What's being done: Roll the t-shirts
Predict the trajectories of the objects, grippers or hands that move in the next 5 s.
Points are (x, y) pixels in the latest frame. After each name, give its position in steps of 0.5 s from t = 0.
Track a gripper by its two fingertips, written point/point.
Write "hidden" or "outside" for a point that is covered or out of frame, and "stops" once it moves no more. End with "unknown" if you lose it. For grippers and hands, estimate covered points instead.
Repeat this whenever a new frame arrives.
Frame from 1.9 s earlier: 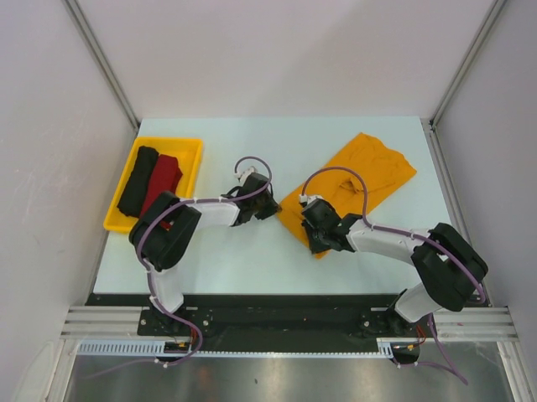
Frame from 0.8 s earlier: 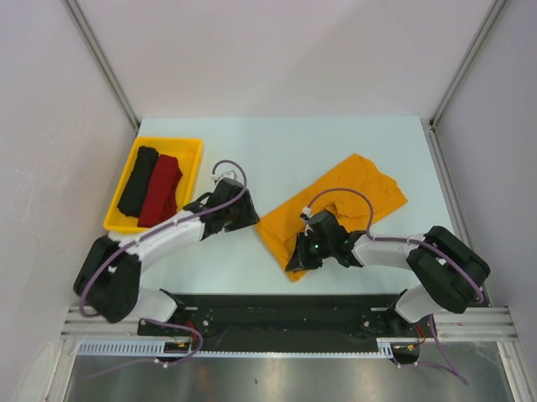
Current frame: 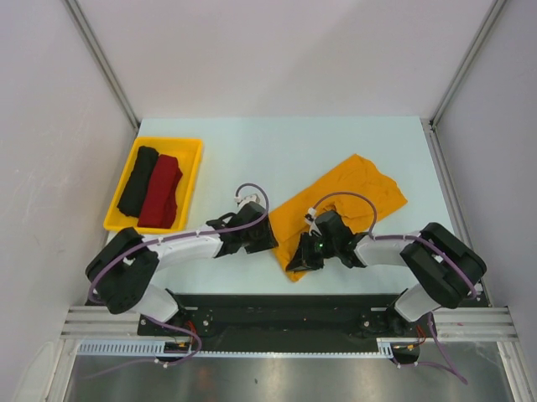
orange t-shirt: (336, 212) (338, 211) (339, 209) (340, 209) (340, 208) (341, 208) stops
robot's left gripper: (266, 247)/(277, 244) (276, 242)/(280, 241) (278, 241)/(282, 240) (276, 241)/(285, 239) (276, 231)/(284, 229) (287, 241)/(287, 241) (294, 238)/(294, 238) (297, 237)/(298, 237) (299, 237)/(299, 237) (299, 236)/(300, 236) (285, 210)/(295, 207)
robot's right gripper: (287, 269)/(288, 269) (289, 267)/(297, 266) (286, 271)/(301, 265) (301, 268)/(303, 267) (305, 267)/(306, 267) (305, 267)/(306, 267) (308, 268)/(318, 266) (299, 265)/(313, 258) (299, 268)/(312, 260) (304, 266)/(309, 263) (309, 261)/(312, 260)

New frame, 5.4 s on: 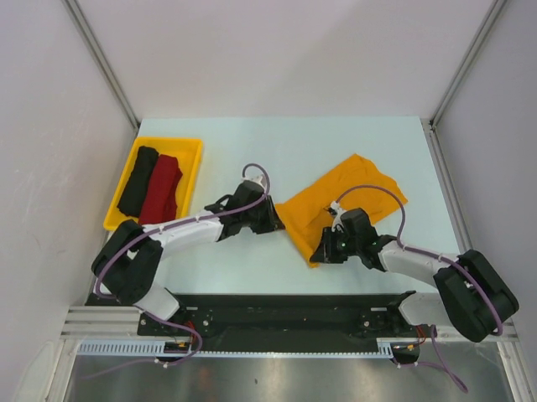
orange t-shirt: (342, 206) (344, 205) (345, 205) (346, 204) (344, 205) (345, 205) (347, 203) (349, 202) stops
robot's left gripper: (281, 228)/(284, 227) (291, 233)/(293, 232) (298, 231)/(300, 230) (300, 228)/(304, 226) (285, 213)/(288, 212) (290, 224)/(295, 224) (298, 240)/(302, 240) (303, 231)/(307, 230) (307, 227)/(311, 227) (307, 225)/(311, 225) (294, 213)/(302, 211)
robot's right gripper: (311, 259)/(314, 259) (313, 259)/(315, 259) (313, 259)/(315, 260) (314, 258)/(317, 259) (315, 259)/(317, 259) (315, 259)/(317, 260) (315, 258)/(317, 259) (322, 255)/(332, 257) (306, 252)/(318, 247) (308, 257)/(322, 249) (316, 253)/(327, 248)

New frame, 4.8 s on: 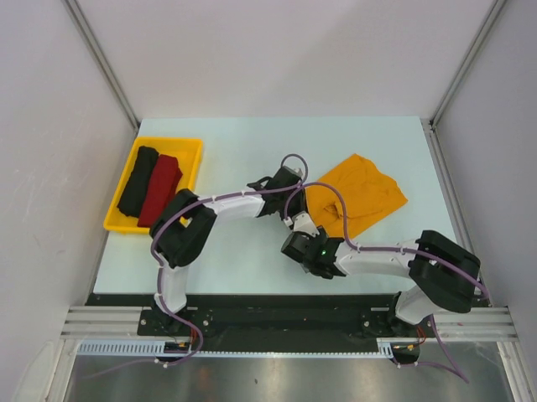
orange t-shirt: (352, 199) (349, 200) (347, 203) (325, 215) (311, 222) (311, 222) (315, 221) (318, 219) stops
robot's left gripper: (305, 222)/(310, 222) (281, 208)/(294, 204) (284, 211)/(297, 206) (269, 219)/(272, 217) (240, 229)/(257, 223) (258, 249)/(264, 248) (270, 249)/(275, 248) (279, 242)/(285, 241) (285, 239)/(291, 238) (286, 239)/(293, 237) (271, 215)/(285, 210)
robot's right gripper: (311, 257)/(326, 249) (318, 251)/(326, 247) (312, 249)/(317, 247) (295, 256)/(299, 254) (278, 271)/(282, 269) (279, 269)/(282, 269) (282, 268)/(290, 267) (296, 268)/(302, 266) (283, 268)/(296, 260) (290, 268)/(301, 260) (296, 264)/(306, 259)

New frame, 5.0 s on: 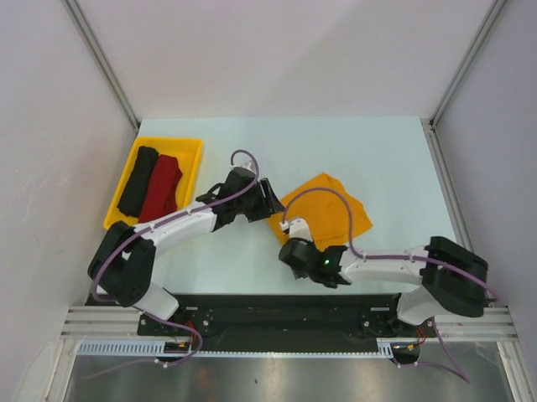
orange t-shirt: (320, 216) (319, 217) (322, 216) (328, 214) (332, 212) (333, 211) (330, 211) (328, 211) (325, 210) stops
robot's left gripper: (271, 215)/(285, 210) (275, 233)/(282, 231) (285, 238)/(291, 237) (295, 230)/(302, 228) (303, 224)/(310, 222) (304, 223)/(312, 221) (304, 223)/(312, 221) (302, 221)/(313, 218) (278, 200)/(292, 193) (280, 212)/(294, 205) (294, 213)/(300, 208)
robot's right gripper: (296, 264)/(306, 259) (300, 258)/(307, 257) (301, 257)/(307, 257) (308, 253)/(321, 252) (302, 251)/(312, 247) (319, 254)/(328, 251) (308, 250)/(324, 242) (310, 249)/(324, 242) (312, 243)/(326, 239) stops

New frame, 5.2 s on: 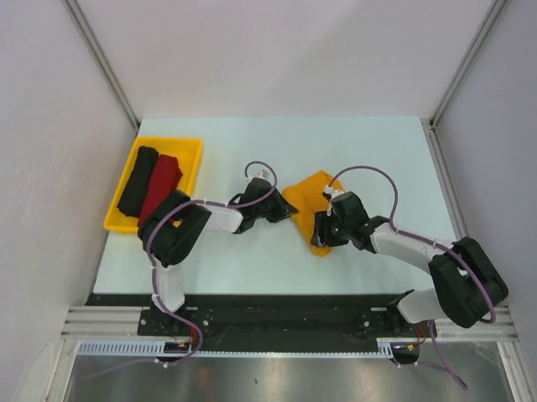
orange t-shirt: (323, 211) (307, 234) (301, 236) (300, 236) (301, 237) (302, 236) (305, 236) (308, 235) (313, 231) (311, 229) (307, 227)
robot's left gripper: (295, 213)/(297, 212) (275, 236)/(277, 235) (268, 241)/(269, 241) (266, 241)/(271, 239) (256, 233)/(272, 225) (271, 234)/(278, 231) (286, 234)/(290, 232) (294, 228)/(298, 227) (298, 225)/(305, 222) (282, 207)/(294, 200) (278, 224)/(289, 219)
robot's right gripper: (311, 242)/(323, 241) (293, 260)/(309, 251) (276, 275)/(289, 264) (289, 275)/(298, 267) (295, 269)/(302, 265) (297, 267)/(304, 266) (302, 265)/(313, 264) (301, 258)/(320, 252) (303, 266)/(321, 256) (312, 259)/(325, 253) (311, 249)/(322, 247)

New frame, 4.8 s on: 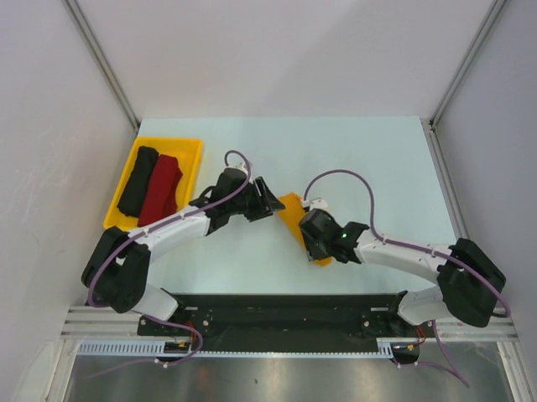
orange t-shirt: (307, 229) (308, 226) (312, 225) (314, 224) (316, 223) (316, 221) (315, 218) (285, 209) (233, 198) (203, 191) (189, 186)
robot's left gripper: (273, 213)/(284, 207) (284, 232)/(298, 227) (294, 226)/(308, 220) (298, 223)/(312, 217) (298, 224)/(314, 217) (301, 221)/(315, 216) (312, 216)/(312, 216) (285, 205)/(286, 205) (222, 192)/(224, 193) (199, 189)/(200, 190) (181, 176)/(183, 177)
robot's right gripper: (310, 252)/(322, 248) (314, 248)/(323, 248) (318, 244)/(328, 246) (324, 234)/(346, 238) (326, 235)/(337, 238) (322, 235)/(333, 239) (313, 234)/(327, 239) (312, 220)/(329, 225) (308, 219)/(323, 225) (302, 226)/(317, 231) (296, 232)/(311, 236)

